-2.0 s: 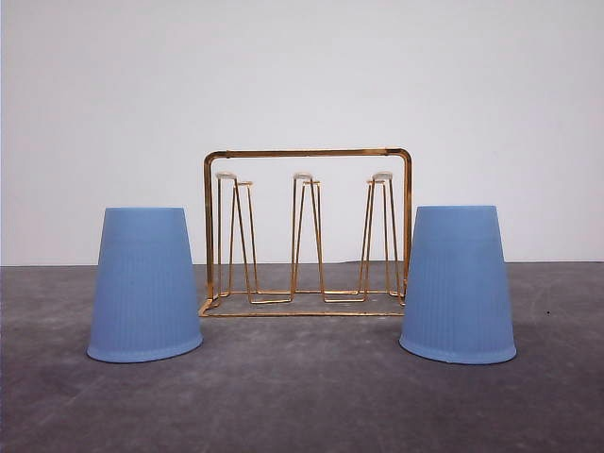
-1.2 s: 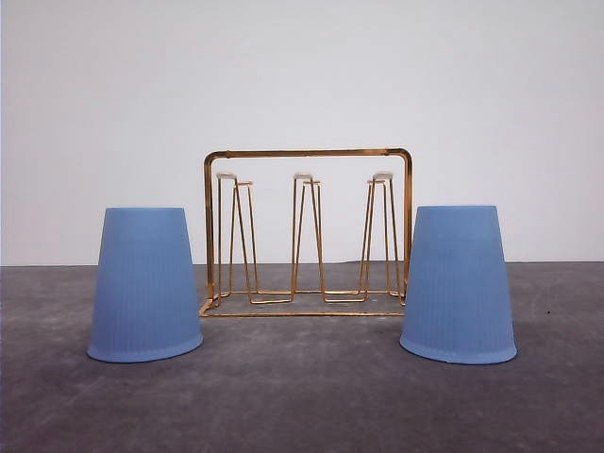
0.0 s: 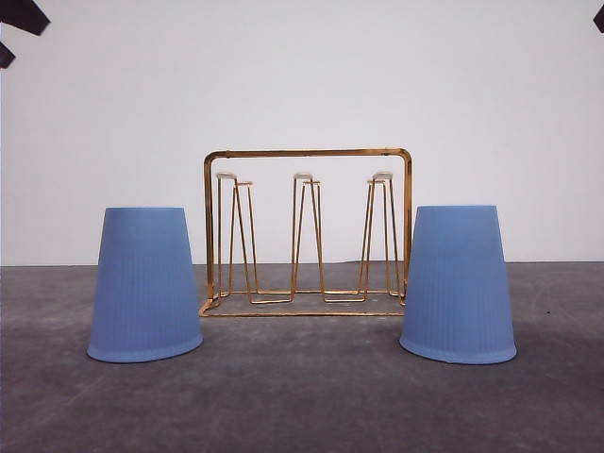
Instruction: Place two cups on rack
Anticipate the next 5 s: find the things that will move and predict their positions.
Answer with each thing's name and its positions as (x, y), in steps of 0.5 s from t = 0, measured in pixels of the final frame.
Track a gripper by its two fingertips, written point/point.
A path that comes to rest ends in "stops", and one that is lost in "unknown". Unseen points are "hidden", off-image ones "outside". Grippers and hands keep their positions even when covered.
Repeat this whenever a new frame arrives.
blue plastic cup: (144, 287) (144, 287) (145, 288) (145, 175) (174, 102) (210, 160) (220, 220) (223, 225) stops
blue plastic cup: (458, 287) (458, 287) (458, 287) (458, 287) (458, 287) (458, 287) (458, 287) (458, 287) (458, 287) (466, 278) (457, 143)
robot's left gripper: (17, 44)/(40, 16) (145, 148)/(179, 131) (162, 286)/(197, 282) (149, 228)/(168, 223) (184, 52)/(205, 41) (222, 172)/(243, 165) (218, 221)/(263, 210) (167, 129)/(206, 106) (48, 157)/(93, 128) (39, 140)/(85, 108) (37, 141)/(84, 109)
robot's right gripper: (591, 10)/outside (592, 11)/outside (592, 11)/outside (592, 11)/outside (592, 11)/outside (592, 11)/outside (592, 11)/outside (570, 25)/outside (467, 157)/(513, 182) (417, 274)/(454, 284) (419, 135)/(452, 153)

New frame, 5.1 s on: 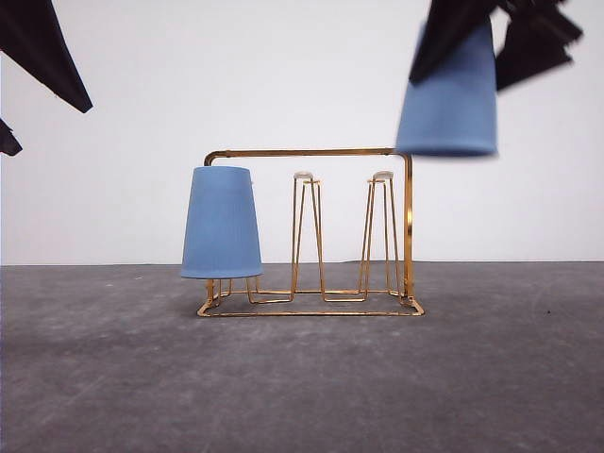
blue plastic cup: (451, 91) (403, 136) (389, 208) (387, 225) stops
robot's left gripper: (38, 141)/(85, 109) (45, 135)/(91, 103) (47, 133)/(93, 101) (24, 144)/(74, 114) outside/(10, 192) outside outside outside outside stops
robot's right gripper: (407, 77)/(440, 94) (364, 116)/(394, 127) (348, 229)/(401, 240) (404, 138)/(457, 158) (463, 181)/(518, 208) (504, 221)/(508, 222) (494, 201)/(497, 203) (483, 178)/(486, 179) (481, 174)/(484, 175) (484, 172)/(487, 174) outside

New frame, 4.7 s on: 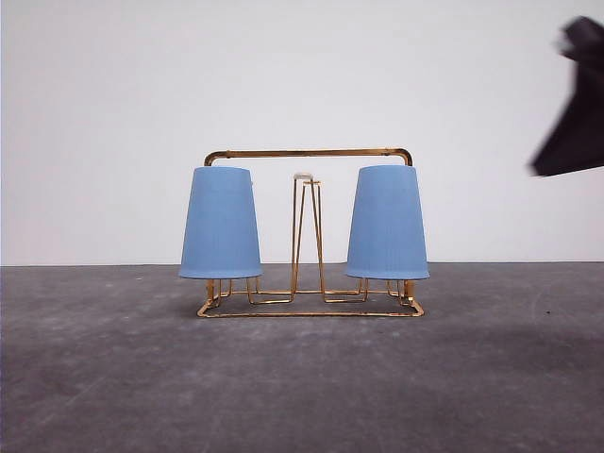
robot's right gripper: (525, 163)/(528, 164) outside outside stops

